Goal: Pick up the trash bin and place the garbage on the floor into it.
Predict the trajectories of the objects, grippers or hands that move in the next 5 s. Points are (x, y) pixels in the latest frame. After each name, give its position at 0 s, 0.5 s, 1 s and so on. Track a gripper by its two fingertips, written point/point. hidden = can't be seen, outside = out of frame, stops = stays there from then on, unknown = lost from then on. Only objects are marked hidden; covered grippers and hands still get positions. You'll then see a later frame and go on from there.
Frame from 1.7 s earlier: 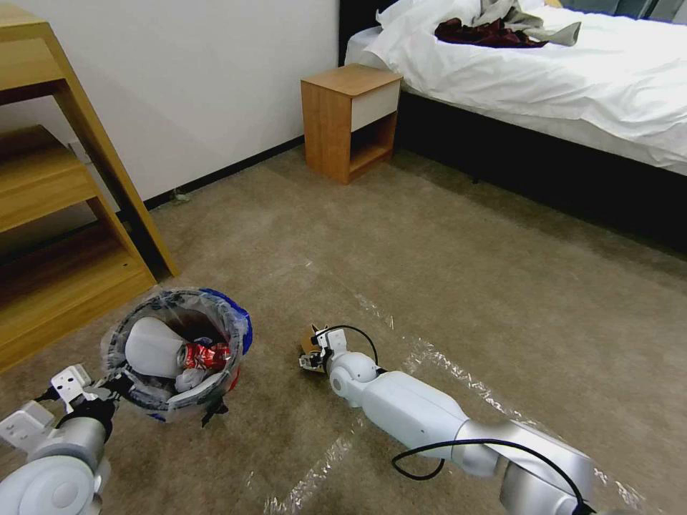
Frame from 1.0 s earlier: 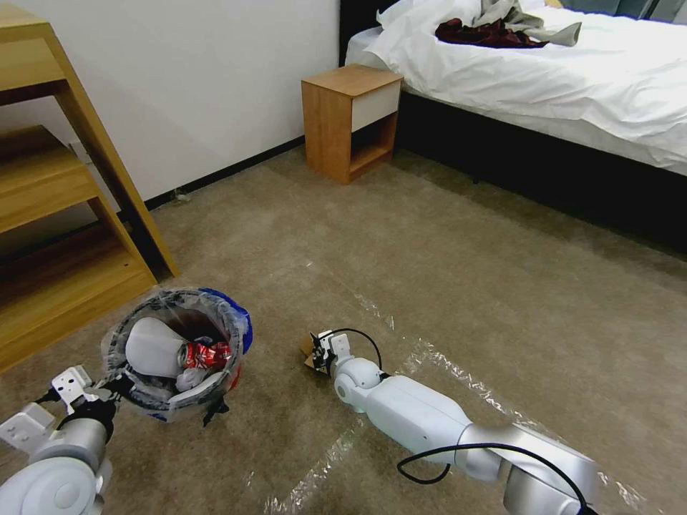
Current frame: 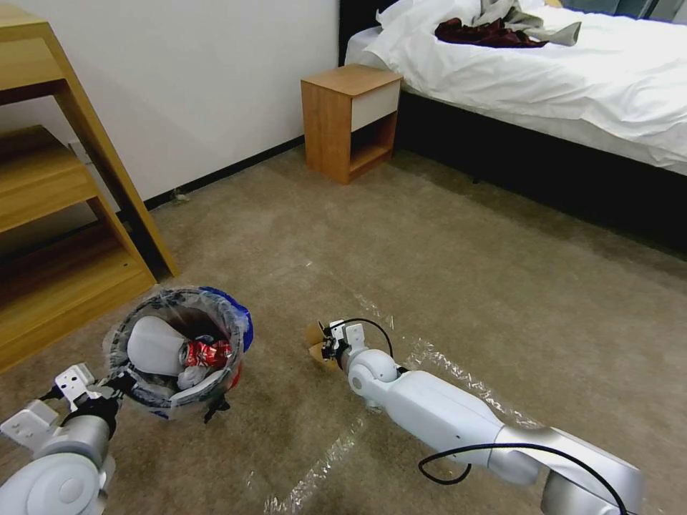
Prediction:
trash bin with plastic liner: (179, 351) (182, 349) (188, 347) (190, 347) (187, 344) stops
brown paper bag: (324, 347) (336, 284) (306, 232) (206, 245) (156, 284) (152, 301) (155, 313) (164, 320) (175, 326) (188, 336) (199, 344)
robot's left gripper: (131, 360)/(132, 360) (132, 357)/(133, 357) (140, 354)/(141, 354) (143, 353)/(144, 353) (142, 350)/(142, 349) stops
robot's right gripper: (326, 338)/(325, 338) (349, 276)/(349, 276) (313, 221)/(313, 221) (219, 236)/(219, 237) (174, 279)/(174, 280) (163, 305)/(162, 306) (171, 310)/(171, 310) (179, 315)/(179, 315) (187, 324)/(187, 325) (196, 321)/(180, 335) (205, 314)/(169, 345)

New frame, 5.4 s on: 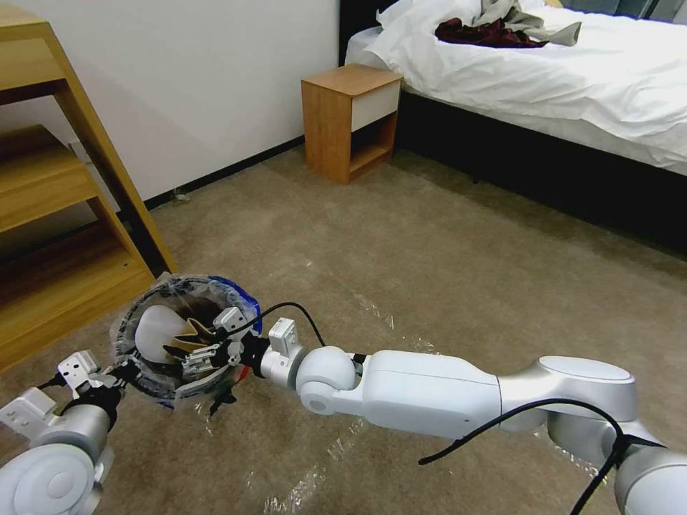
robot's left gripper: (138, 349)/(138, 348) (137, 349)/(137, 349) (135, 349)/(136, 348) (128, 345)/(128, 344) (121, 348)/(122, 347) stops
robot's right gripper: (207, 312)/(167, 347) (191, 276)/(144, 307) (211, 174)/(158, 192) (479, 82)/(439, 77) (581, 137)/(534, 131) (553, 229)/(498, 232) (544, 246)/(491, 246) (528, 258)/(476, 259) (521, 258)/(469, 259) (518, 257)/(467, 258) (513, 258)/(463, 259)

